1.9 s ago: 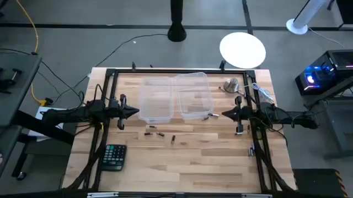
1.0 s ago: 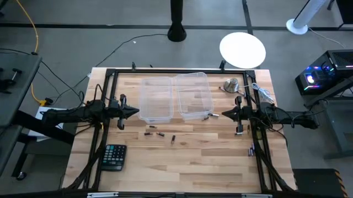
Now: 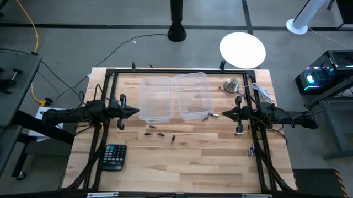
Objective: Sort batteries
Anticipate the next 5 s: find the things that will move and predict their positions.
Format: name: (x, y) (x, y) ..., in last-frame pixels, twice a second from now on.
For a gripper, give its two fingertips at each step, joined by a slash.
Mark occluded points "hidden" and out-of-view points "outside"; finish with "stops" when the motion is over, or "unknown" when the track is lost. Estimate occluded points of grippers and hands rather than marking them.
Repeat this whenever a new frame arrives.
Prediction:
robot's left gripper: (139, 111)/(139, 111) (123, 87)/(123, 87) (145, 95)/(145, 95) (137, 91)/(137, 91) (132, 89)/(132, 89) (129, 89)/(129, 89) (129, 89)/(129, 89) (129, 90)/(129, 90) (133, 90)/(133, 90) (148, 96)/(148, 96) (145, 92)/(147, 95)
robot's right gripper: (222, 114)/(222, 114) (222, 114)/(222, 114) (222, 113)/(222, 113) (233, 100)/(233, 100) (216, 126)/(216, 126) (240, 141)/(240, 141) (237, 138)/(240, 133) (238, 138)/(240, 134) (229, 122)/(229, 122) (200, 97)/(201, 96) (208, 99)/(212, 93)

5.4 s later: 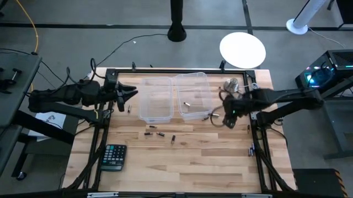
battery: (215, 115) hidden hidden hidden (198, 92) (191, 106) (187, 109) (187, 109) (189, 108) (191, 108) (192, 108)
robot's right gripper: (225, 118)/(228, 112) (214, 121)/(217, 115) (214, 120)/(216, 115) (221, 109)/(222, 108) (200, 95)/(201, 94) (210, 82)/(217, 78) (222, 78)/(229, 77) (218, 88)/(224, 85) (218, 91)/(221, 88) (221, 79)/(222, 79) (203, 80)/(203, 80)

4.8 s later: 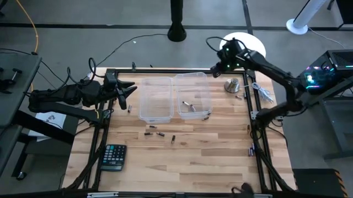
battery: (238, 97) (238, 97) (238, 97) (238, 97) hidden hidden hidden hidden (200, 92) (186, 117) (186, 117)
robot's right gripper: (212, 69)/(212, 69) (198, 89)/(200, 88) (222, 88)/(228, 85) (232, 95)/(239, 94) (234, 98)/(240, 96) (235, 100)/(241, 98) (234, 102)/(234, 102) (223, 89)/(223, 89) (199, 90)/(201, 89) (232, 80)/(239, 78) (243, 93)/(244, 93)

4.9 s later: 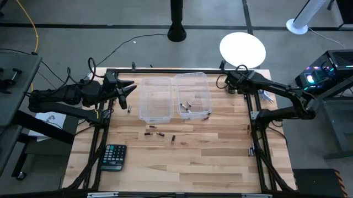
robot's left gripper: (134, 82)/(136, 86) (132, 75)/(134, 79) (130, 71)/(132, 75) (128, 69)/(131, 73) stops
robot's right gripper: (244, 91)/(246, 91) (244, 93)/(244, 93) (241, 91)/(241, 91) (245, 92)/(245, 92) (238, 97)/(238, 97) (247, 96)/(247, 96) (241, 96)/(241, 96) (240, 89)/(240, 89) (241, 89)/(242, 89) (238, 95)/(244, 94) (239, 101)/(240, 100)

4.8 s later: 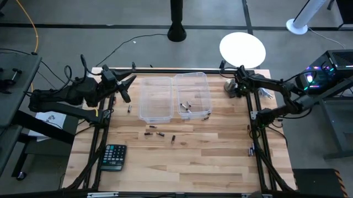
clear plastic hinged box: (175, 97) (175, 97) (175, 97) (175, 97) (175, 97) (176, 97) (181, 97) stops
battery: (189, 104) (189, 104) (189, 104) (189, 103) (193, 99) (197, 96) (200, 94) hidden hidden hidden hidden
battery: (208, 114) (208, 114) (208, 114) (208, 114) (208, 114) (209, 114) (211, 113) (218, 112) (224, 111) (228, 111) (231, 111)
robot's left gripper: (133, 72)/(136, 75) (126, 66)/(129, 69) (130, 70)/(133, 74) (133, 75)/(136, 78) (125, 102)/(125, 102) (132, 100)/(133, 100) (145, 99)/(145, 99) (127, 96)/(128, 97) (126, 104)/(131, 105) (126, 108)/(132, 109) (127, 99)/(128, 99)
robot's right gripper: (239, 97)/(240, 97) (234, 99)/(234, 99) (205, 87)/(205, 87) (191, 94)/(194, 93) (196, 71)/(199, 68) (204, 86)/(204, 85) (203, 87)/(203, 87) stops

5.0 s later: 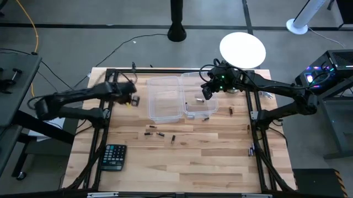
battery: hidden (125, 98) (125, 98) (125, 98) (125, 98) (125, 98) hidden hidden hidden (191, 102) (191, 102)
robot's left gripper: (127, 99)/(128, 99) (156, 75)/(156, 75) (189, 76)/(191, 78) (150, 72)/(156, 77) (122, 88)/(128, 89) (122, 95)/(128, 96) (122, 99)/(128, 100) (129, 87)/(130, 87) (164, 77)/(165, 77) (190, 86)/(191, 89) (132, 80)/(138, 83)
robot's right gripper: (201, 87)/(201, 87) (198, 78)/(198, 78) (201, 62)/(201, 62) (201, 63)/(201, 63) (203, 61)/(203, 61) stops

